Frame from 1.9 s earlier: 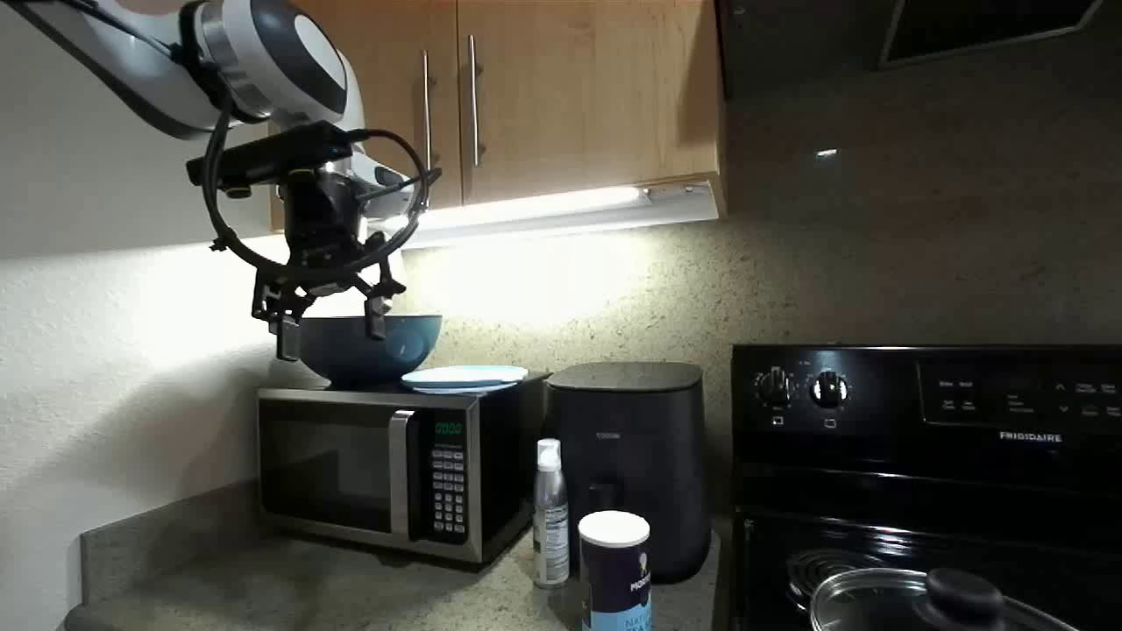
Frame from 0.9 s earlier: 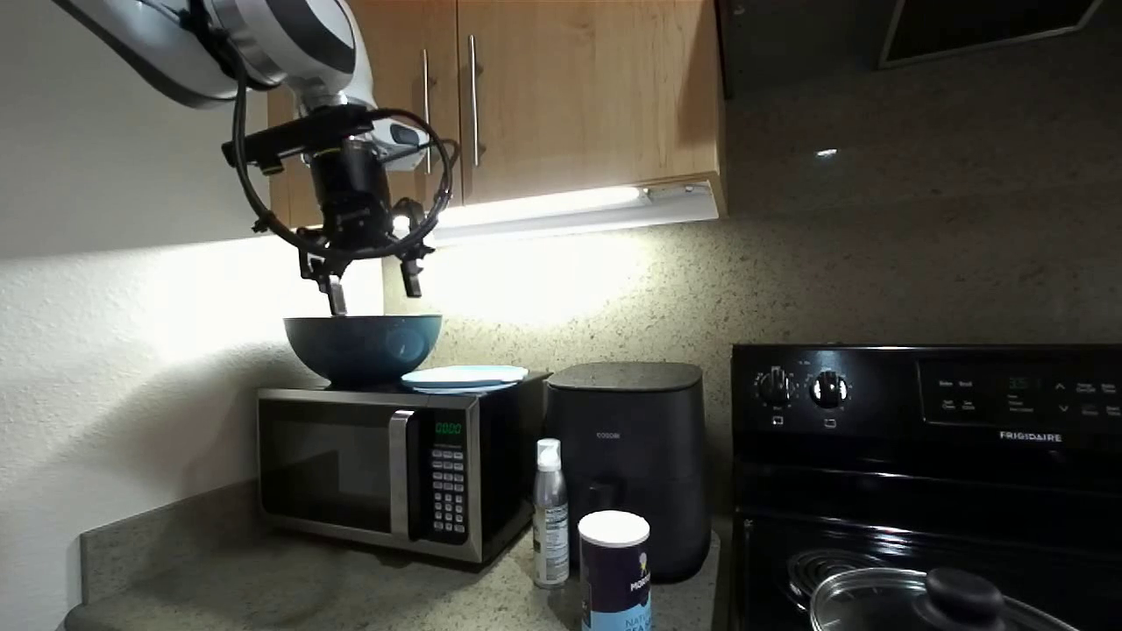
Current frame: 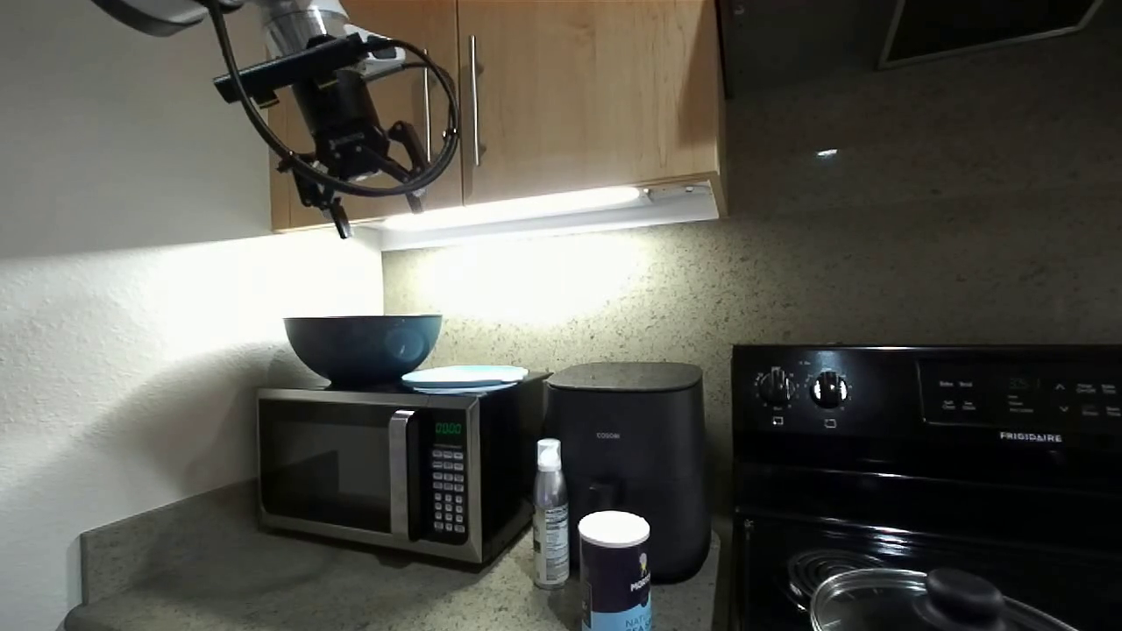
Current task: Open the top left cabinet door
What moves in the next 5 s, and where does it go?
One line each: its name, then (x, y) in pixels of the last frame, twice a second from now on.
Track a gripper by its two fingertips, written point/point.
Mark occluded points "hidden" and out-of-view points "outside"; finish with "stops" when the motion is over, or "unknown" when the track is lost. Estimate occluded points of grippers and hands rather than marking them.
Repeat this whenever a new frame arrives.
gripper: (420, 219)/(355, 238) (384, 162)/(314, 180) (396, 145)/(333, 164) (409, 126)/(353, 142) (431, 109)/(380, 126) (441, 118)/(391, 133) (457, 132)/(409, 145) (458, 143)/(429, 150) (438, 148)/(429, 150) stops

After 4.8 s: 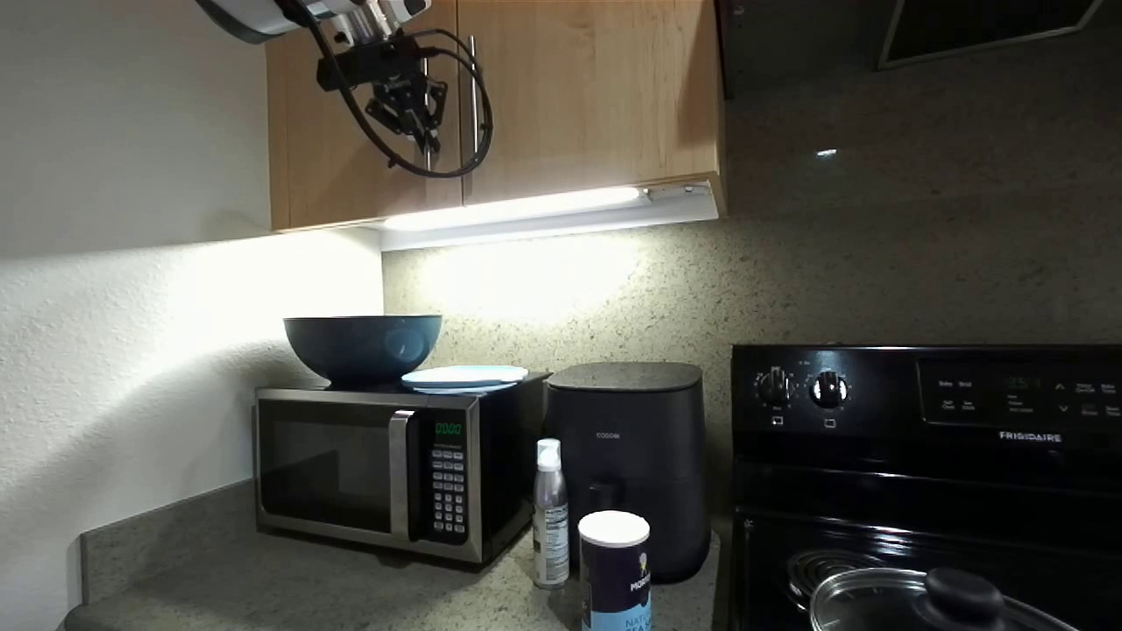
wooden cabinet door with metal handle: (368, 102) (366, 102) (363, 101) (358, 101) (353, 100) (345, 99) (341, 98) (334, 98) (317, 97) (301, 96) (307, 96)
gripper: (438, 148)/(429, 150) (436, 148)/(427, 150) (413, 138)/(404, 140) (399, 133)/(390, 135) (398, 133)/(388, 136) (375, 126)/(365, 128) (367, 124)/(357, 126) (359, 120)/(348, 122) (299, 105)/(287, 106) (281, 105)/(268, 106) (292, 108)/(278, 108)

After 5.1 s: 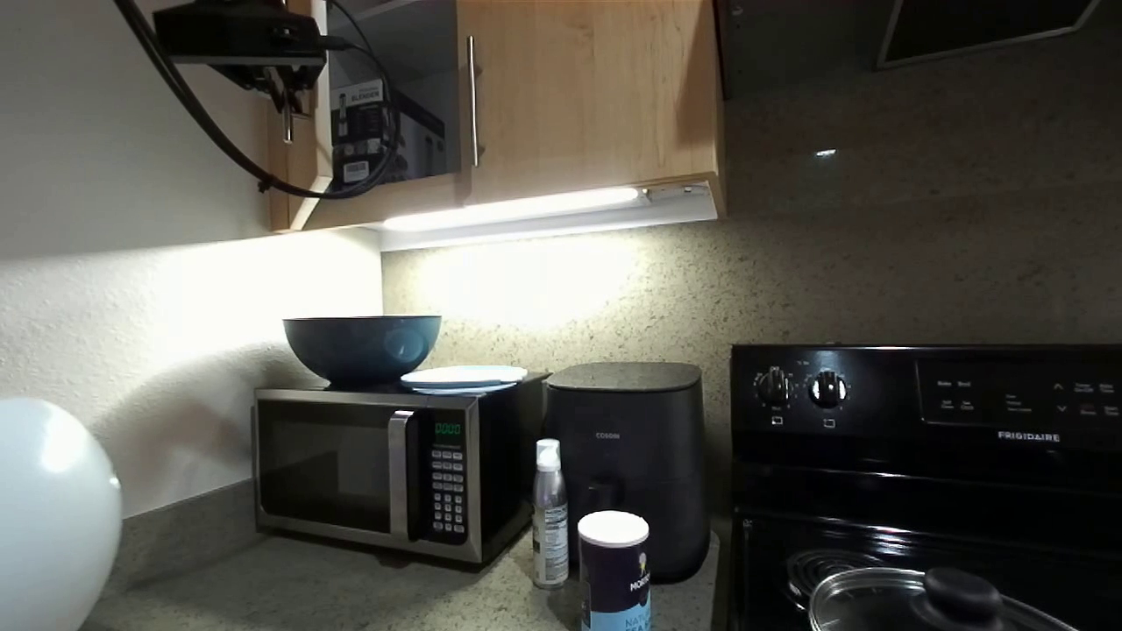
wooden cabinet door with metal handle: (309, 96) (307, 96) (305, 96) (308, 96) (310, 96) (312, 96) (311, 96) (310, 96) (310, 96) (317, 97) (338, 99)
gripper: (296, 108)/(284, 108) (294, 107)/(281, 107) (288, 106)/(276, 107) (290, 108)/(278, 108) (303, 112)/(258, 114) (302, 112)/(231, 117) (300, 112)/(228, 117) (304, 112)/(233, 118) (297, 110)/(225, 116) (310, 109)/(239, 116) (312, 120)/(236, 129)

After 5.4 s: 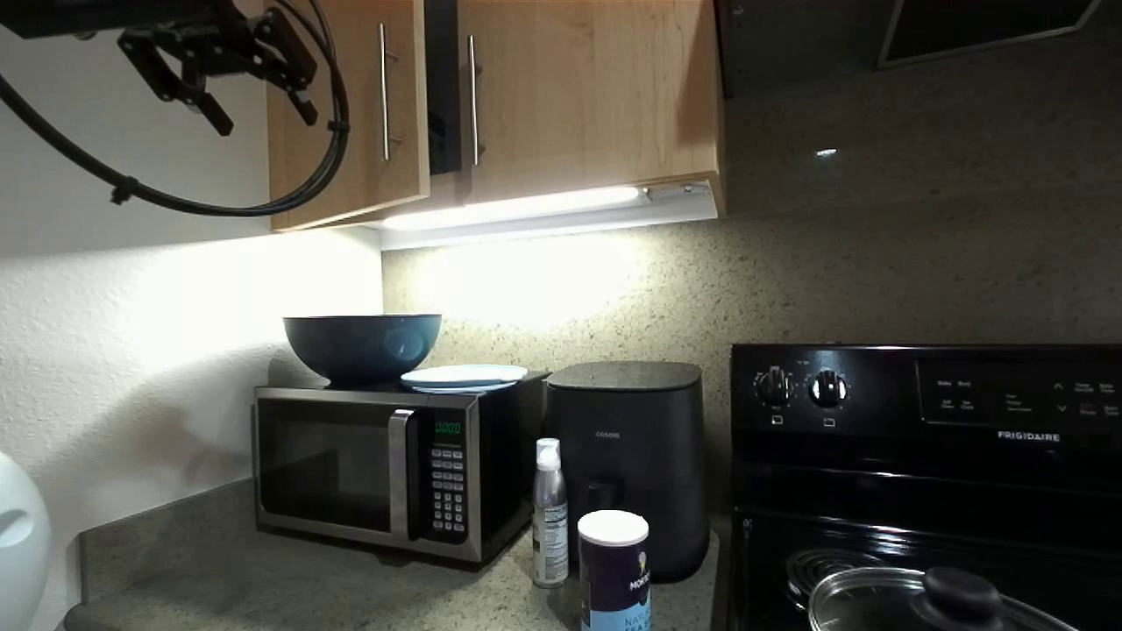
gripper: (311, 122)/(234, 131) (312, 106)/(236, 116) (359, 85)/(287, 96) (359, 86)/(288, 97) (409, 129)/(349, 135) (406, 122)/(346, 129) (420, 106)/(365, 115) (426, 112)/(372, 121) (458, 132)/(411, 139) (451, 133)/(427, 136) (435, 137)/(429, 137)

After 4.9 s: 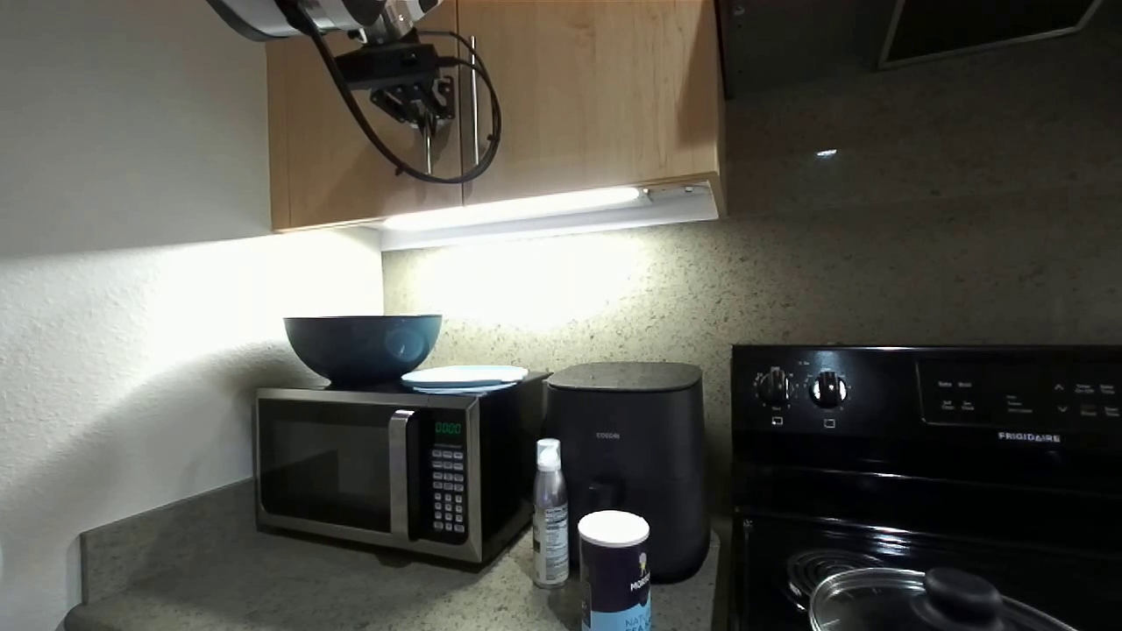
wooden cabinet door with metal handle: (368, 102) (367, 102) (361, 100) (356, 100) (350, 100) (342, 99) (334, 98) (314, 97) (305, 96) (298, 96) (280, 96)
gripper: (436, 137)/(429, 138) (430, 133)/(424, 134) (403, 120)/(397, 122) (407, 123)/(403, 124) (377, 108)/(373, 109) (366, 105)/(362, 105) (357, 100)/(354, 101) (316, 87)/(312, 87) (299, 85)/(295, 86) (290, 86)/(286, 87) (268, 83)/(265, 84)

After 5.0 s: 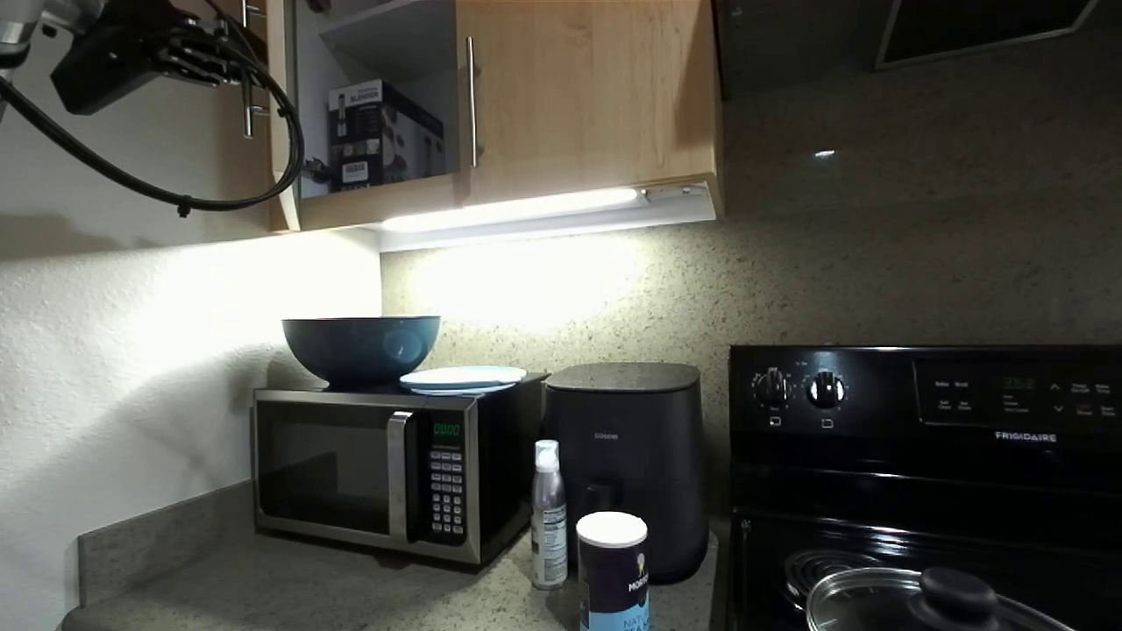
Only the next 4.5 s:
wooden cabinet door with metal handle: (280, 96) (272, 96) (277, 96) (296, 96) (321, 97) (336, 98) (350, 99) (361, 100) stops
gripper: (268, 83)/(265, 84) (252, 80)/(249, 82) (260, 77)/(257, 79) (270, 26)/(251, 39) outside/(242, 6) stops

